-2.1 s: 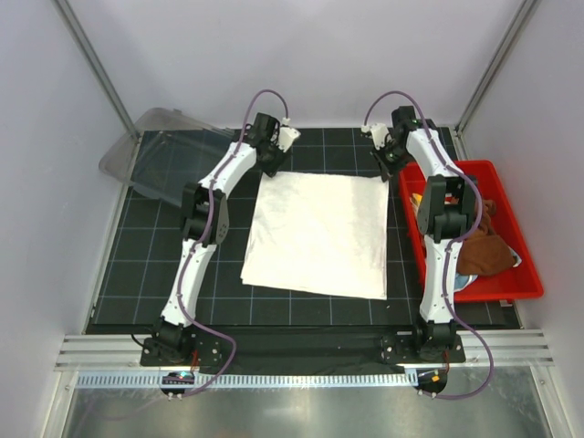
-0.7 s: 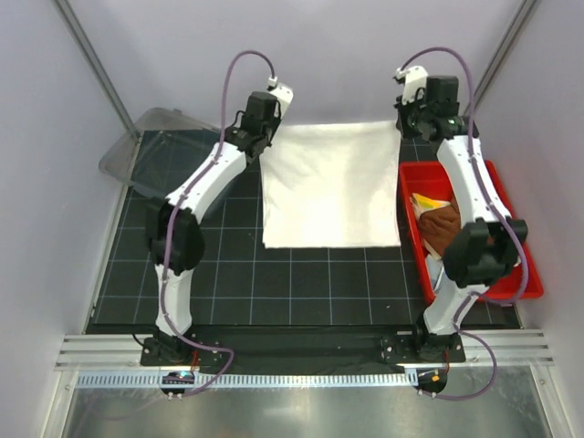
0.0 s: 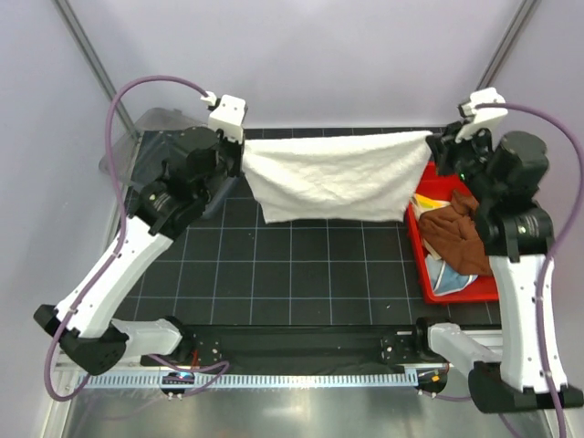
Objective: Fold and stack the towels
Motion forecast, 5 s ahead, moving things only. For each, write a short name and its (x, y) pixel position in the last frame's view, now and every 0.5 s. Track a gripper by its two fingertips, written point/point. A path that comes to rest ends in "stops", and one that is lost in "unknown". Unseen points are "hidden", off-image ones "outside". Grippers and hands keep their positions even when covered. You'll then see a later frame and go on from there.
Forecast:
white towel: (336, 176) (315, 226) (310, 221) (311, 215) stops
robot's left gripper: (241, 142)/(241, 142) (245, 153)/(245, 153) (259, 156)/(259, 156) (247, 147)/(264, 151) (248, 222)/(268, 226) (232, 257)/(251, 255) (233, 257)/(250, 253) (247, 258)/(249, 257) (248, 251)/(248, 251) stops
robot's right gripper: (431, 135)/(431, 135) (388, 142)/(388, 142) (364, 163)/(364, 163) (373, 144)/(382, 144) (364, 220)/(370, 221) (378, 254)/(384, 255) (376, 259)/(381, 261) (379, 259)/(381, 260) (383, 247)/(385, 248) stops

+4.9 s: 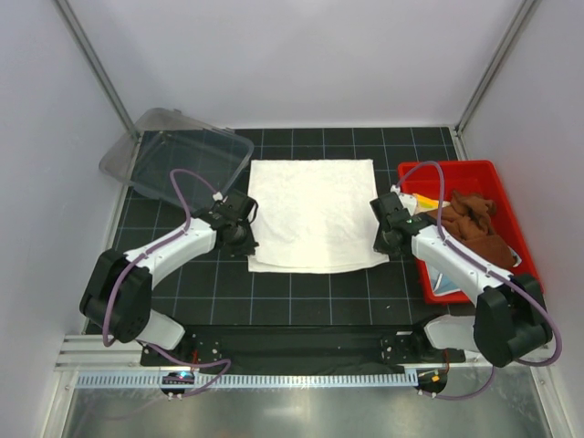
white towel: (314, 216) (314, 217) (314, 217) (316, 221) (318, 227) (320, 233) (322, 237) (318, 236) (313, 236) stops
robot's left gripper: (252, 252)/(252, 252) (253, 254)/(253, 254) (252, 254)/(253, 254) (256, 251)/(256, 250) (254, 277)/(254, 277) (261, 265)/(261, 265) (260, 287)/(261, 287) (251, 278)/(251, 277) (231, 273)/(251, 270) (257, 183)/(275, 187) (259, 158)/(272, 164)
robot's right gripper: (383, 250)/(384, 250) (380, 263)/(386, 264) (383, 263)/(383, 263) (388, 244)/(388, 244) (391, 277)/(391, 277) (405, 257)/(405, 257) (400, 289)/(400, 289) (393, 288)/(393, 288) (384, 269)/(398, 278) (367, 185)/(384, 187) (368, 177)/(382, 175)

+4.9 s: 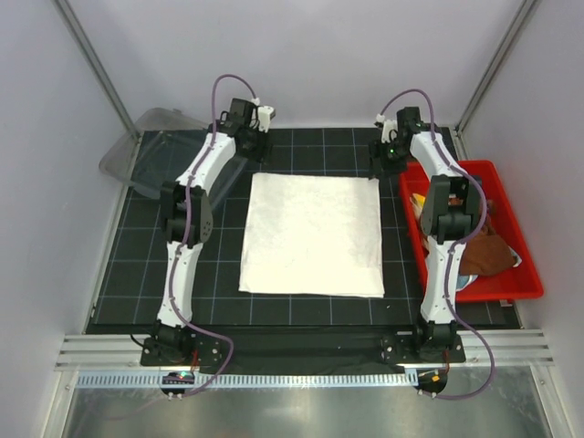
white towel: (313, 236) (313, 236) (313, 236) (313, 236) (313, 235) (312, 232) (312, 248) (312, 252) (313, 255) (311, 257) (309, 259)
robot's left gripper: (258, 158)/(271, 162) (263, 163)/(273, 171) (260, 169)/(271, 179) (264, 176)/(268, 179) (264, 172)/(264, 172) (258, 177)/(258, 177) (251, 216)/(251, 216) (249, 240)/(249, 240) (250, 256)/(250, 256) (244, 259)/(250, 261) (240, 260)/(254, 261)
robot's right gripper: (369, 178)/(383, 176) (367, 178)/(376, 176) (372, 180)/(374, 179) (373, 180)/(373, 180) (376, 178)/(376, 178) (384, 178)/(384, 178) (389, 212)/(389, 212) (388, 240)/(388, 240) (391, 250)/(391, 250) (393, 252)/(403, 255) (365, 264)/(373, 267)

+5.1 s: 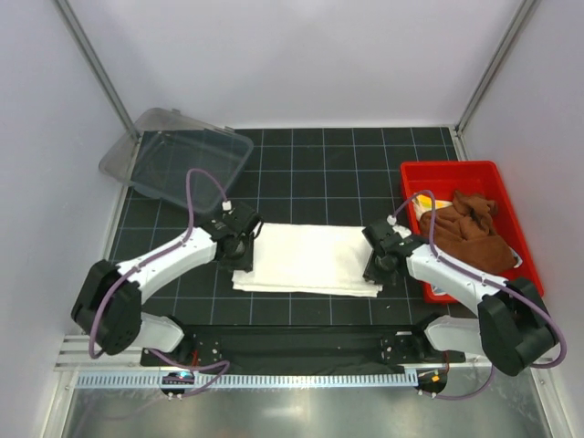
white towel: (309, 259) (309, 259) (308, 259) (308, 258) (296, 248) (260, 211) (233, 190) (211, 178) (192, 173) (182, 169) (181, 165)
robot's left gripper: (234, 269)/(247, 269) (224, 249)/(242, 245) (232, 263)/(250, 259) (245, 257)/(250, 256) (246, 242)/(246, 242) (219, 183)/(219, 183) (188, 155)/(189, 156) (159, 143)/(159, 143) (147, 140)/(147, 140) (133, 135)/(155, 138) (233, 118)/(267, 118)
robot's right gripper: (368, 279)/(376, 282) (354, 257)/(362, 260) (356, 259)/(363, 261) (353, 257)/(360, 259) (342, 249)/(370, 253) (342, 239)/(370, 243) (343, 232)/(373, 234) (340, 232)/(369, 234) (334, 229)/(363, 231) (331, 219)/(360, 221) (441, 179)/(467, 199)

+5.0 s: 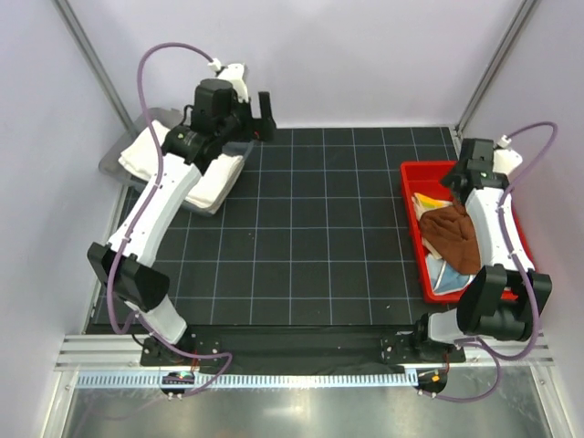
brown towel: (468, 235) (468, 235) (398, 163) (319, 221) (322, 223) (326, 222) (326, 222) (326, 222) (326, 222) (333, 191) (337, 188)
robot's left gripper: (243, 126)/(276, 126) (269, 198)/(297, 204) (245, 193)/(276, 196) (219, 205)/(251, 204) (251, 243)/(275, 244) (293, 228)/(311, 229) (315, 241)/(329, 242) (322, 242)/(322, 242) (320, 243)/(320, 243) (275, 181)/(275, 181) (255, 161)/(255, 161)
robot's right gripper: (452, 188)/(477, 209) (469, 210)/(482, 219) (420, 128)/(421, 128) (337, 244)/(338, 244) (346, 214)/(358, 218) (363, 210)/(378, 214) (352, 248)/(364, 251) (345, 237)/(357, 243) (352, 238)/(352, 238) (400, 160)/(400, 161) (412, 142)/(412, 142)

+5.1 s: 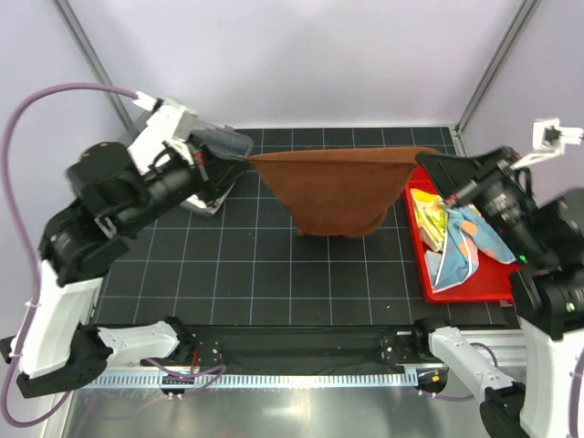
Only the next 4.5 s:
brown towel: (338, 188) (344, 235) (332, 222) (313, 192) (315, 208) (316, 218) (316, 222) (316, 226) stops
robot's left gripper: (248, 160)/(248, 160) (251, 158)/(251, 158) (254, 140)/(254, 140) (266, 123)/(266, 123) (275, 173)/(275, 173) (271, 205)/(271, 205) (267, 231)/(267, 231) (272, 236)/(272, 236) (278, 260)/(278, 260) (275, 258)/(275, 258)
robot's right gripper: (422, 149)/(422, 149) (442, 147)/(442, 147) (366, 133)/(366, 133) (339, 116)/(339, 116) (361, 163)/(361, 163) (364, 199)/(364, 199) (357, 227)/(357, 227) (365, 220)/(365, 221) (368, 248)/(368, 248) (367, 247)/(367, 247)

